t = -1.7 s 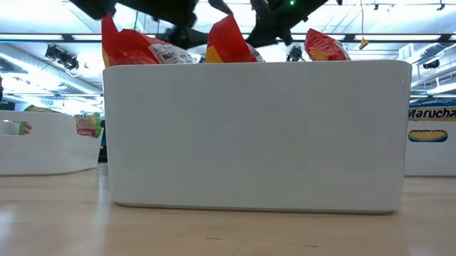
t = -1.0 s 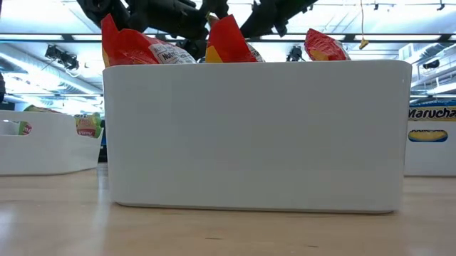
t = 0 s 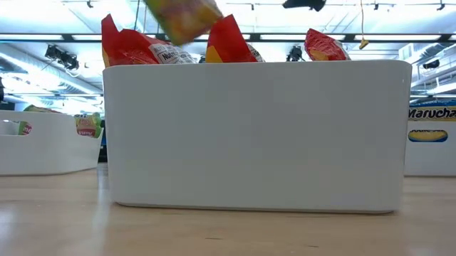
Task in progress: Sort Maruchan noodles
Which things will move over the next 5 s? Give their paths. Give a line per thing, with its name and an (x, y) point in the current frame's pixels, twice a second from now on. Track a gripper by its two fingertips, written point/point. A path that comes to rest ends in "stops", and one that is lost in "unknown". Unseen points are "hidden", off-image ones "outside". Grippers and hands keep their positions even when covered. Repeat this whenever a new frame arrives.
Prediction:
green and yellow noodle packet: (181, 6) (78, 47) (51, 84) (37, 115) (23, 117) (10, 118) (1, 119) (1, 119) (4, 120) (4, 120) hidden
green and yellow noodle packet: (58, 132) (58, 132) (60, 133) (63, 134) (53, 136) (44, 138) (38, 139) (38, 139) (37, 141) (28, 134) (12, 112)
white plastic bin with handle slot: (40, 144) (40, 144) (41, 143) (43, 143) (37, 143) (31, 143) (27, 144) (27, 144) (27, 144) (23, 144) (15, 144)
left gripper: outside (83, 58)/(87, 53) (69, 88)/(74, 82) (44, 121)/(51, 115) (27, 114)/(37, 113) (10, 107)/(23, 111) (5, 109)/(22, 114) (17, 124)/(41, 122) (23, 135)/(41, 132) (19, 126)/(29, 123) (6, 97)/(10, 95)
right gripper: (282, 6)/(294, 3) (280, 16)/(288, 16) (286, 24)/(294, 25) (296, 31)/(306, 33) (295, 43)/(307, 46) (293, 56)/(307, 59) (299, 64)/(314, 67) (315, 65)/(330, 67) (321, 65)/(336, 67) (307, 65)/(322, 67) (296, 64)/(312, 67)

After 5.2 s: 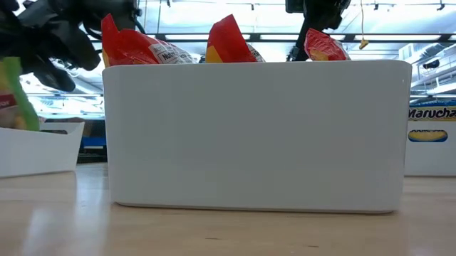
green and yellow noodle packet: (4, 101) (6, 95) (8, 114) (10, 124) stops
left gripper: (0, 84)/(0, 82) (0, 77)/(0, 75) (0, 69)/(4, 78) (43, 61)/(54, 69) (112, 55)/(128, 54) (115, 54)/(129, 53) (119, 55)/(133, 54) (118, 58)/(134, 56) (127, 50)/(145, 50) (142, 36)/(152, 41) (174, 32)/(166, 42)
right gripper: (295, 64)/(311, 67) (318, 67)/(332, 68) (328, 72)/(342, 74) (339, 82)/(354, 83) (342, 100)/(359, 100) (333, 113)/(350, 113) (317, 111)/(333, 111) (305, 99)/(317, 101) (295, 106)/(305, 107) (285, 107)/(293, 109) (263, 92)/(270, 96)

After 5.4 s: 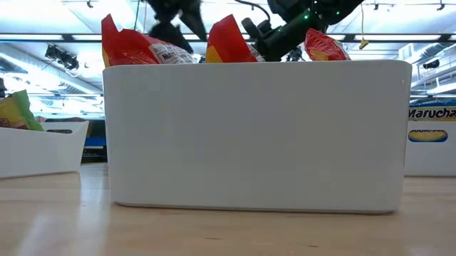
green and yellow noodle packet: (10, 124) (10, 124) (10, 124) (10, 124) (10, 124) (10, 124) (10, 124) (10, 124) (10, 125) (14, 129) (35, 134)
green and yellow noodle packet: hidden hidden hidden hidden hidden hidden (85, 51) (60, 73) (36, 103) (51, 118) (65, 129)
white plastic bin with handle slot: (14, 144) (14, 144) (14, 144) (14, 144) (14, 144) (14, 144) (14, 144) (14, 144) (13, 144) (16, 143) (32, 143)
left gripper: (207, 41)/(194, 53) (226, 72)/(206, 79) (233, 84)/(214, 91) (232, 86)/(219, 92) (231, 87)/(224, 91) (232, 80)/(226, 84) (142, 63)/(144, 62) (49, 74)/(56, 70) (18, 103)/(27, 100) (37, 122)/(51, 118) (47, 125)/(77, 122)
right gripper: (239, 84)/(244, 88) (236, 80)/(241, 84) (235, 80)/(241, 84) (231, 73)/(238, 79) (227, 65)/(234, 73) (219, 46)/(229, 63) (244, 30)/(250, 45) (264, 27)/(269, 39) (266, 28)/(271, 40) (266, 27)/(271, 40) (266, 23)/(271, 36)

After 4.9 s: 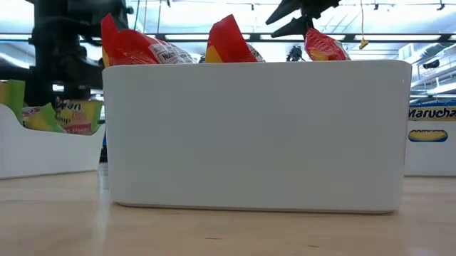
green and yellow noodle packet: (1, 117) (10, 122) (11, 124) (11, 124) (14, 124) (28, 123) (47, 121) (50, 121) (40, 122) (21, 122) (21, 122)
green and yellow noodle packet: (32, 134) (48, 137) (51, 137) (51, 137) (50, 138) (48, 139) hidden hidden hidden hidden hidden
green and yellow noodle packet: (63, 128) (74, 134) (76, 135) (76, 135) (76, 135) (69, 127) (64, 110) (72, 112) (70, 129) (61, 134) (61, 134)
white plastic bin with handle slot: (28, 143) (44, 143) (46, 143) (46, 143) (47, 143) (46, 142) (46, 142) (51, 142) (47, 142) (34, 142) (34, 142)
left gripper: (44, 125)/(74, 122) (58, 125)/(87, 122) (80, 119)/(91, 107) (43, 116)/(68, 112) (33, 118)/(57, 118) (51, 117)/(62, 115) (64, 105)/(74, 103) (70, 106)/(83, 104) (71, 119)/(91, 118) (44, 119)/(83, 115) (67, 91)/(74, 87)
right gripper: (266, 23)/(271, 36) (268, 23)/(273, 37) (268, 23)/(273, 36) (271, 23)/(276, 37) (274, 26)/(279, 40) (277, 29)/(281, 43) (279, 28)/(283, 42) (282, 26)/(286, 40) (284, 26)/(288, 39) (284, 26)/(288, 39) (302, 24)/(306, 9)

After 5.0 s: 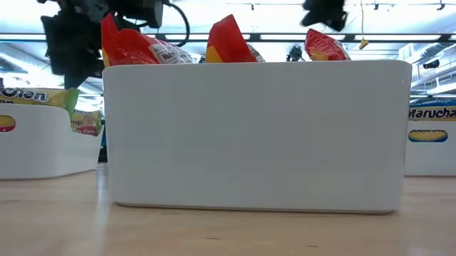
left gripper: (67, 91)/(74, 87) (68, 80)/(74, 77) (20, 54)/(37, 68) (1, 39)/(17, 63) (5, 32)/(33, 59) (2, 24)/(25, 51) (10, 6)/(40, 41) (21, 1)/(45, 27) (34, 0)/(53, 7) (38, 0)/(56, 1) (91, 41)/(88, 41)
right gripper: (302, 24)/(306, 9) (377, 5)/(401, 10) outside outside outside outside outside outside outside outside outside

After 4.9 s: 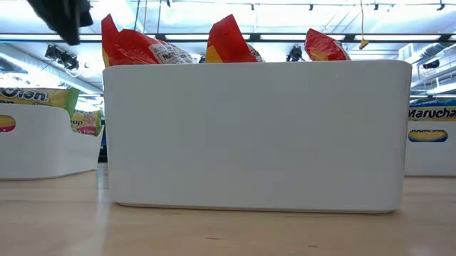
green and yellow noodle packet: (21, 122) (21, 122) (21, 122) (21, 122) (21, 122) (21, 122) (21, 122) (21, 122) (27, 123) (40, 124) (27, 122)
green and yellow noodle packet: hidden (369, 54) (334, 65) (288, 65) (271, 49) (239, 37) (96, 38) (46, 73) (54, 100) (63, 122) (63, 119)
white plastic bin with handle slot: (34, 142) (34, 142) (34, 142) (34, 142) (34, 142) (34, 142) (34, 142) (34, 142) (39, 142) (51, 142) (46, 142)
left gripper: (71, 45)/(77, 43) (169, 27)/(133, 37) (242, 16)/(217, 37) (279, 23)/(266, 42) (287, 35)/(277, 42) (252, 38)/(248, 41) (110, 44)/(112, 41) (48, 82)/(55, 77) (56, 103)/(63, 99) (63, 122)/(71, 118) (60, 121)/(71, 117)
right gripper: outside (367, 41)/(373, 38) (337, 56)/(344, 55) (292, 54)/(300, 56) (274, 39)/(285, 44) (291, 13)/(298, 21) outside outside outside outside outside

